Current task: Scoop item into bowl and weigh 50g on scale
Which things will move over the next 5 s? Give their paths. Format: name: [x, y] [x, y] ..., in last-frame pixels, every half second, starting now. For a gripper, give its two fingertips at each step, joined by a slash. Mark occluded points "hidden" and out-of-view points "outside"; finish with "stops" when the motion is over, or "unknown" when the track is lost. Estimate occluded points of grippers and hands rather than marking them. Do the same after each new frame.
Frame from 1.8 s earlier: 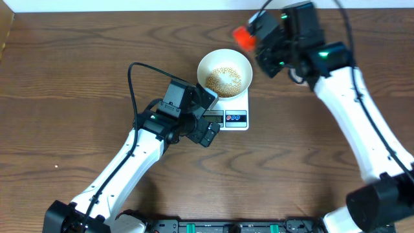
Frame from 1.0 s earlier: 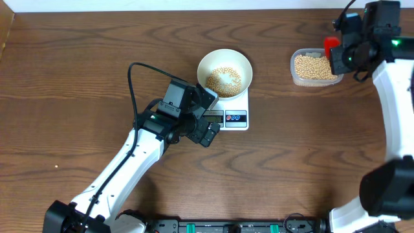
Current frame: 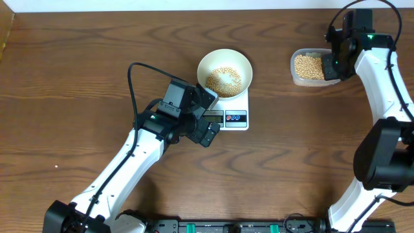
red scoop: hidden [315, 65] [312, 64] [312, 64] [313, 65] [318, 63] [324, 56] [328, 48] [313, 42] [282, 40] [261, 45]
robot's right gripper: [333, 71]/[333, 71] [315, 72]/[315, 72] [309, 68]/[309, 68] [312, 67]/[312, 67] [316, 69]/[316, 69] [329, 69]/[329, 69] [342, 64]/[342, 64] [341, 57]/[341, 57] [329, 52]/[329, 52] [296, 50]/[296, 50] [275, 53]/[275, 53]

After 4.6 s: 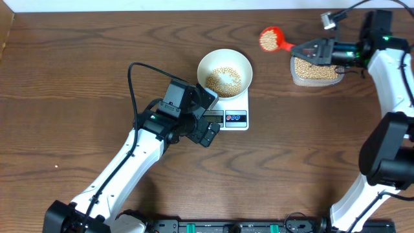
red scoop: [275, 40] [257, 47] [241, 59] [234, 67] [235, 69] [233, 72] stops
robot's right gripper: [290, 51]/[290, 51] [273, 54]/[273, 54] [254, 67]/[254, 67] [247, 73]/[247, 73] [250, 73]/[250, 73] [246, 77]/[246, 77] stops

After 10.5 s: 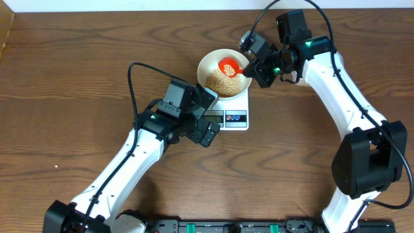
red scoop: [230, 67] [231, 67] [232, 67] [234, 65] [234, 64] [235, 63] [234, 59] [234, 58] [233, 57] [234, 56] [256, 46]
robot's right gripper: [245, 73]/[245, 73] [245, 73]/[245, 73] [247, 72]/[247, 72] [248, 70]/[248, 70] [248, 70]/[248, 70] [249, 69]/[249, 69] [248, 64]/[248, 64] [249, 63]/[249, 63] [247, 64]/[247, 64] [246, 64]/[246, 64] [272, 52]/[272, 52]

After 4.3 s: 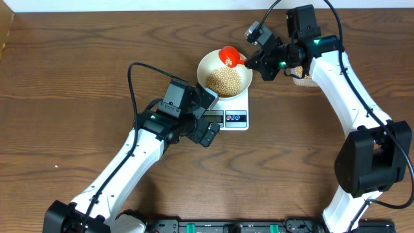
red scoop: [232, 58] [237, 52] [283, 36] [318, 42] [330, 56] hidden hidden [294, 5] [266, 12] [232, 33] [223, 42]
robot's right gripper: [247, 64]/[247, 64] [255, 58]/[255, 58] [296, 46]/[296, 46] [334, 55]/[334, 55] [335, 63]/[335, 63] [333, 65]/[333, 65] [327, 58]/[327, 58] [290, 13]/[290, 13] [272, 21]/[272, 21] [238, 45]/[238, 45] [232, 54]/[232, 54]

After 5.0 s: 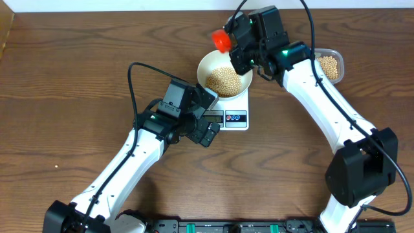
red scoop: [223, 42] [226, 58] [231, 65] [232, 62] [228, 63] [224, 66] [221, 68] [219, 69] [220, 65] stops
robot's right gripper: [232, 54]/[232, 54] [235, 66]/[235, 66] [238, 72]/[238, 72] [239, 71]/[239, 71] [235, 73]/[235, 73] [230, 75]/[230, 75] [228, 78]/[228, 78] [227, 79]/[227, 79] [225, 74]/[225, 74] [229, 69]/[229, 69] [229, 69]/[229, 69]

